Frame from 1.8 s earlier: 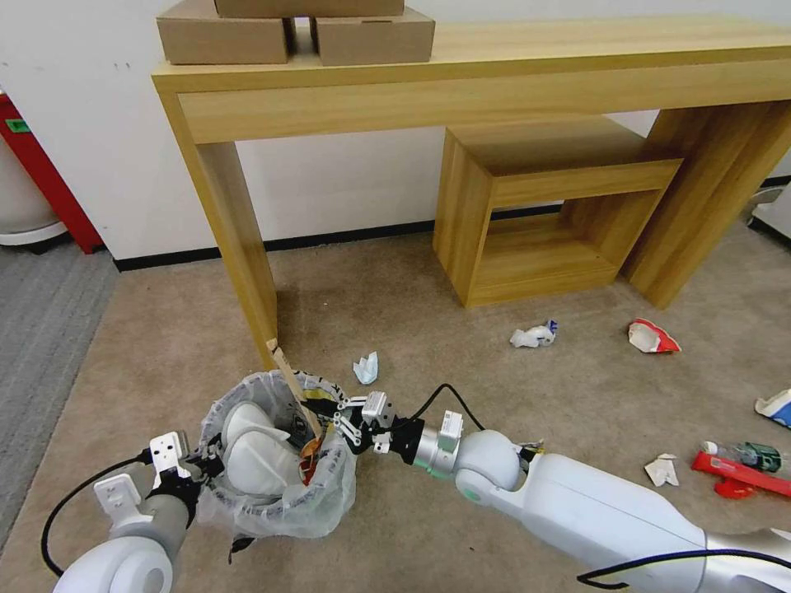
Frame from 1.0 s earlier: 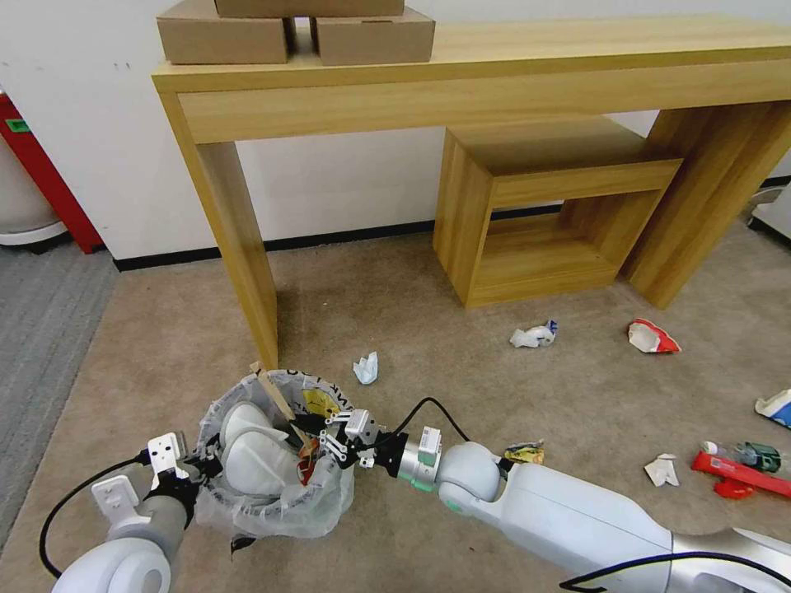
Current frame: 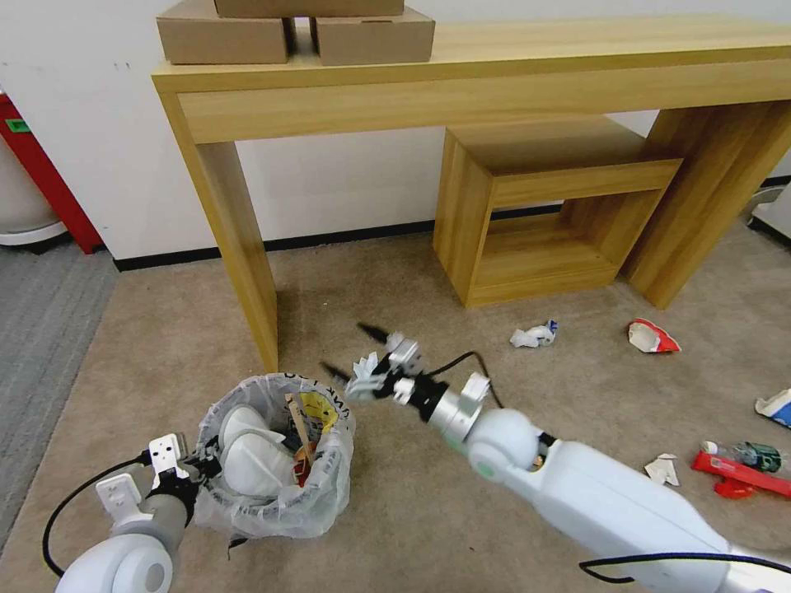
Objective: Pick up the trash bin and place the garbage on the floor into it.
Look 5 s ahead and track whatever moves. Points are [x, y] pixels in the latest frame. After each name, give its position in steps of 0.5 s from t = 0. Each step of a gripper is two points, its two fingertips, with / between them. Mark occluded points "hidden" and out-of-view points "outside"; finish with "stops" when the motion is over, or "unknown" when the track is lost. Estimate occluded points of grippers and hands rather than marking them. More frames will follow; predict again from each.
trash bin with plastic liner: [276, 456] [271, 458] [267, 461] [263, 467] [260, 472] [260, 471] [260, 471] [260, 471] [260, 472] [260, 477] [261, 482]
long brown paper strip: [300, 429] [297, 431] [293, 434] [290, 438] [288, 441] [288, 441] [287, 440] [288, 440] [289, 441] [290, 445] [290, 450]
yellow snack wrapper: [524, 453] [524, 453] [524, 453] [524, 453] [524, 453] [525, 460] [529, 476] [534, 494] [539, 509] stops
crumpled light blue tissue: [366, 368] [366, 368] [366, 368] [366, 368] [366, 368] [365, 373] [363, 384] [363, 397] [363, 407] stops
robot's left gripper: [217, 440]/[217, 440] [216, 441]/[217, 441] [210, 442]/[211, 441] [199, 451]/[200, 450] [199, 451]/[200, 450] [199, 451]/[199, 450] [199, 450]/[199, 449] [199, 449]/[200, 449] [205, 451]/[206, 451] [204, 455]/[205, 455] [202, 459]/[203, 459]
robot's right gripper: [358, 329]/[321, 368] [470, 299]/[427, 315] [594, 308]/[540, 310] [608, 321]/[554, 322] [605, 323]/[552, 324] [597, 325]/[544, 327] [592, 325]/[540, 327] [589, 323]/[538, 326] [586, 322]/[535, 326] [585, 322]/[533, 325] [580, 355]/[532, 353]

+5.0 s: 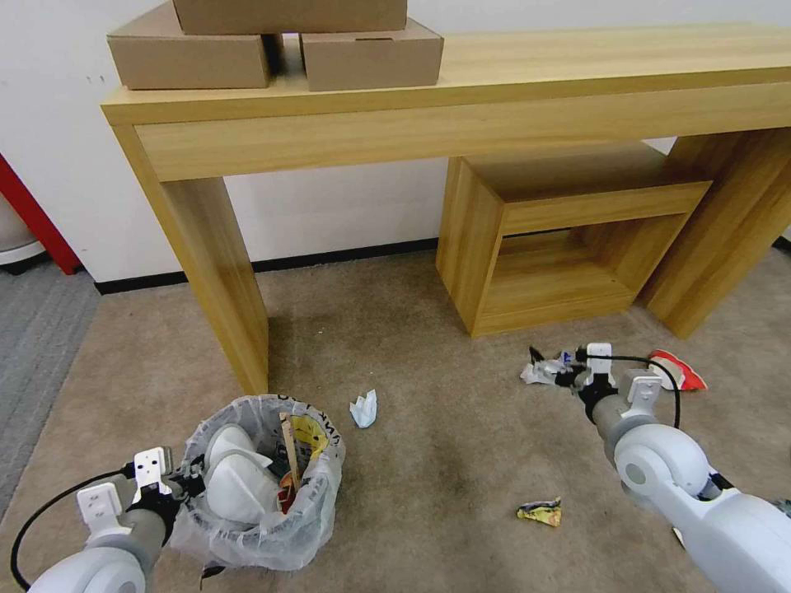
yellow snack wrapper: [540, 513] [540, 513] [540, 513] [540, 513] [540, 513] [540, 513] [539, 513] [545, 495] [553, 473] [530, 431] [461, 358]
robot's right gripper: [580, 355]/[532, 353] [597, 443]/[546, 438] [614, 491]/[560, 472] [609, 513]/[555, 493] [591, 512]/[545, 484] [550, 520]/[515, 487] [554, 517]/[527, 491] [553, 521]/[536, 505] [548, 505]/[548, 505] [547, 396]/[547, 395] [460, 344]/[460, 344]

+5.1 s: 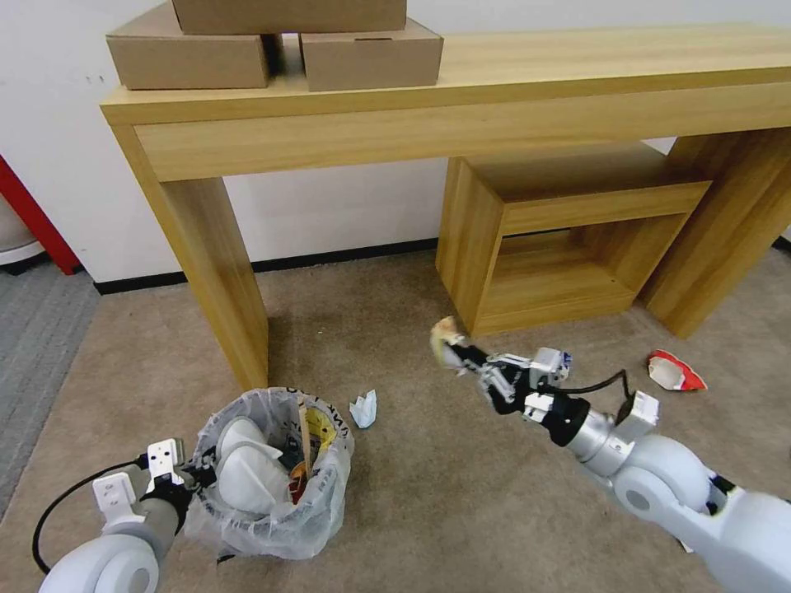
trash bin with plastic liner: [271, 473] [273, 467] [272, 458] [270, 459] [268, 459] [266, 461] [264, 466] [255, 473] [251, 486] [256, 494] [257, 496]
long brown paper strip: [305, 441] [309, 434] [309, 427] [307, 427] [305, 427] [302, 428] [298, 432] [289, 436] [288, 446] [295, 454] [296, 456]
yellow snack wrapper: [447, 343] [331, 377] [277, 413] [280, 430] [282, 447] [284, 462] [280, 467] [272, 474] [270, 486] [275, 494] [275, 496]
robot's left gripper: [214, 451]/[214, 450] [214, 446]/[215, 446] [212, 441]/[213, 440] [211, 441]/[212, 441] [209, 441]/[210, 441] [208, 443]/[209, 443] [204, 449]/[205, 448] [200, 456]/[201, 455] [189, 465]/[190, 465] [197, 470]/[198, 470] [195, 472]/[196, 472]
robot's right gripper: [446, 347]/[446, 347] [326, 384]/[326, 384] [281, 418]/[281, 418] [275, 423]/[275, 424] [269, 425]/[263, 435] [285, 395]/[258, 430] [361, 317]/[321, 345] [508, 300]/[464, 314] [548, 302]/[500, 310] [550, 307]/[503, 314] [540, 311]/[493, 318]

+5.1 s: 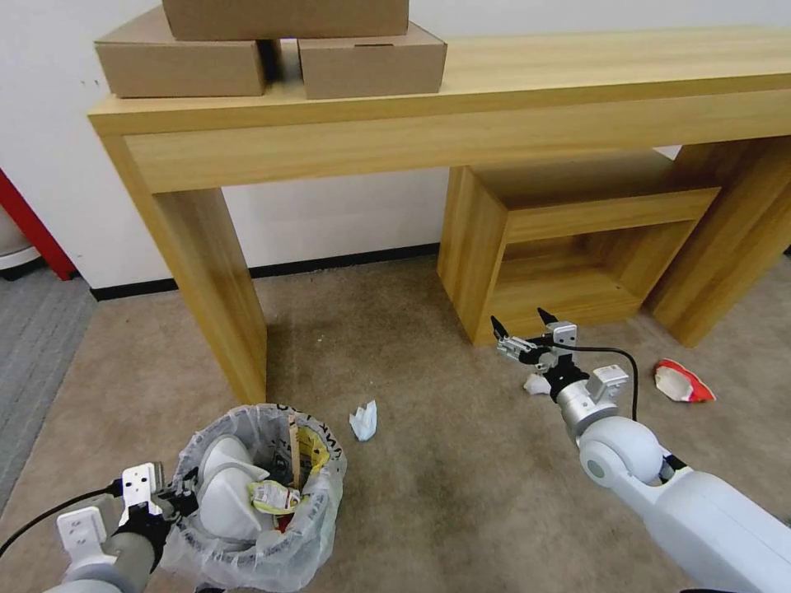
robot's right gripper: [539, 311]/[492, 319] [530, 311]/[483, 320] [515, 314]/[470, 323] [471, 367]/[428, 367] [440, 428]/[399, 423] [399, 448]/[358, 445] [399, 447]/[361, 447] [391, 441]/[354, 445] [374, 440]/[342, 446] [364, 439]/[349, 442] [373, 442]/[372, 442]

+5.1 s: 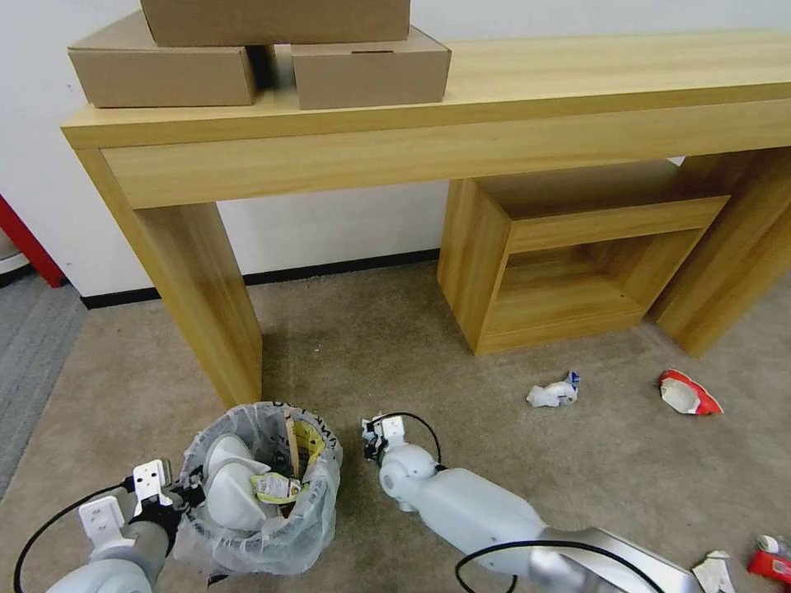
trash bin with plastic liner: [260, 488] [258, 485] [261, 479] [262, 472] [261, 471] [261, 471] [261, 472] [260, 475] [256, 479] [254, 483] [252, 486]
long brown paper strip: [293, 450] [291, 446] [294, 441] [295, 434] [295, 432] [294, 431] [294, 432] [293, 435] [292, 439] [291, 444] [290, 447]
yellow snack wrapper: [277, 488] [274, 485] [277, 479] [279, 472] [278, 471] [278, 471] [278, 472] [276, 476] [275, 480] [272, 485] [272, 487]
crumpled light blue tissue: [373, 431] [371, 365] [335, 355] [286, 411] [283, 429] [281, 444] [280, 453] [279, 458] [277, 461] [275, 466] [274, 469]
robot's left gripper: [201, 470]/[201, 470] [199, 468]/[200, 468] [201, 461]/[202, 461] [202, 453]/[203, 452] [202, 455]/[202, 454] [201, 454]/[202, 454] [200, 456]/[201, 455] [195, 460]/[196, 460] [194, 461]/[195, 461] [191, 465]/[192, 465] [190, 468]/[191, 468]
robot's right gripper: [375, 439]/[375, 439] [388, 353]/[387, 353] [321, 374]/[321, 375] [291, 433]/[291, 433] [293, 448]/[289, 452] [297, 434]/[272, 460] [320, 373]/[277, 403] [405, 298]/[361, 310] [482, 290]/[436, 295] [521, 304]/[474, 306] [523, 313]/[476, 315]

